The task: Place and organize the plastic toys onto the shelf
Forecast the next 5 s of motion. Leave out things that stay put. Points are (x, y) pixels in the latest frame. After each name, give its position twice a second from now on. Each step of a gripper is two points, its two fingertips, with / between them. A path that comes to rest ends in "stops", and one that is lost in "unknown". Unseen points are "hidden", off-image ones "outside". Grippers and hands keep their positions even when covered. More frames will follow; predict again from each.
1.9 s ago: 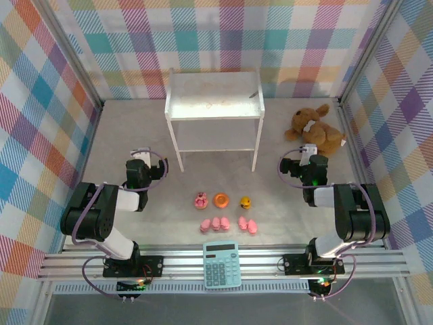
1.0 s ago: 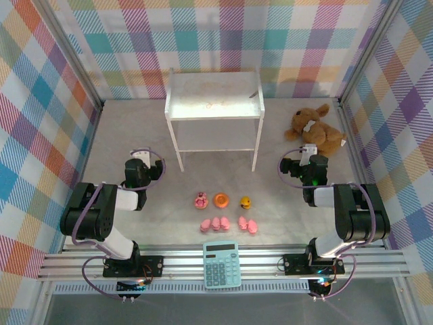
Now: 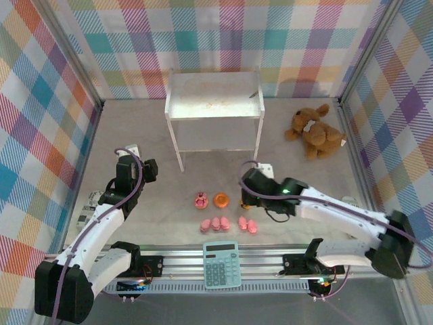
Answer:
robot's right gripper: (248, 193)/(265, 192) (243, 203)/(259, 203) (239, 205)/(253, 206) (239, 203)/(252, 205) (239, 203)/(250, 204) (241, 203)/(249, 203) (242, 204)/(248, 204) (241, 201)/(247, 201) (237, 177)/(243, 177) (244, 152)/(250, 151) (240, 148)/(245, 147)

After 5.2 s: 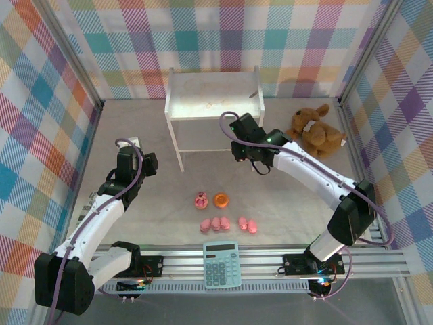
robot's right gripper: (239, 149)/(245, 148) (242, 148)/(243, 148) (241, 147)/(243, 146) (265, 128)/(273, 127) (301, 125)/(311, 132) (276, 118)/(282, 127) (260, 111)/(267, 120) (254, 112)/(262, 120) (250, 114)/(257, 121) (252, 117)/(254, 119) (253, 119)/(254, 120)

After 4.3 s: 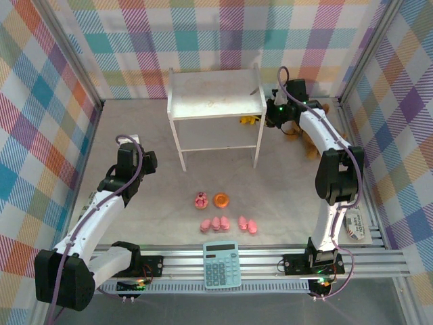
robot's right gripper: (251, 115)/(255, 119) (252, 117)/(254, 119) (251, 122)/(252, 123) (251, 124)/(253, 126) (253, 124)/(255, 126) (255, 126)/(257, 128) (259, 124)/(262, 127) (260, 122)/(261, 123) (255, 118)/(256, 119) (251, 118)/(252, 119) (248, 120)/(249, 121)

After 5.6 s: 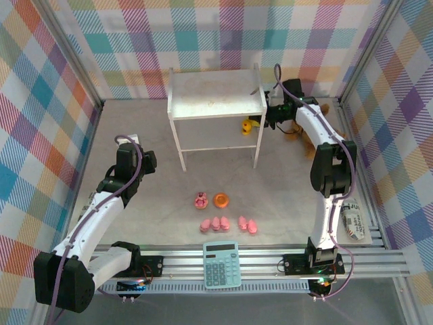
robot's right gripper: (245, 120)/(246, 121) (244, 117)/(247, 122) (268, 111)/(274, 117) (255, 145)/(266, 142) (257, 157)/(268, 153) (256, 167)/(260, 166) (261, 179)/(263, 180) (252, 175)/(254, 176) (251, 163)/(253, 165) (252, 160)/(254, 161) (256, 155)/(258, 157)

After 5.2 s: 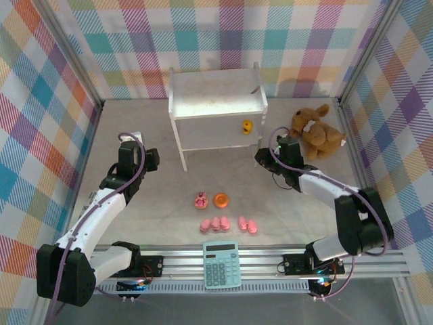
robot's left gripper: (140, 154)/(153, 152) (140, 154)/(153, 151) (137, 153)/(150, 150) (133, 151)/(147, 149) (132, 146)/(146, 144) (134, 142)/(148, 140) (140, 151)/(152, 150) (191, 167)/(202, 169) (214, 154)/(225, 155) (230, 145)/(243, 147) (232, 138)/(244, 139)
robot's right gripper: (257, 154)/(261, 156) (259, 152)/(265, 151) (224, 161)/(227, 158) (212, 147)/(215, 143) (218, 137)/(224, 132) (224, 134)/(230, 127) (239, 137)/(250, 130) (301, 105)/(320, 109) (303, 108)/(318, 113) (314, 111)/(325, 120) (307, 111)/(317, 119)

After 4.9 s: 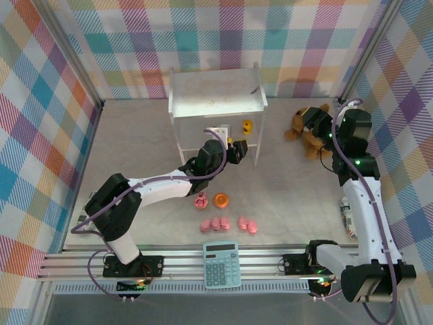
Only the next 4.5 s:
robot's left gripper: (232, 139)/(244, 140) (233, 132)/(246, 133) (231, 126)/(245, 126) (233, 124)/(247, 124) (232, 123)/(246, 123) stops
robot's right gripper: (308, 112)/(318, 120) (308, 111)/(317, 119) (310, 109)/(319, 118) (306, 111)/(315, 119) (288, 112)/(290, 114) (268, 116)/(270, 118) (257, 118)/(259, 119) (252, 121)/(253, 123) (247, 121)/(248, 123) (245, 122)/(246, 124)

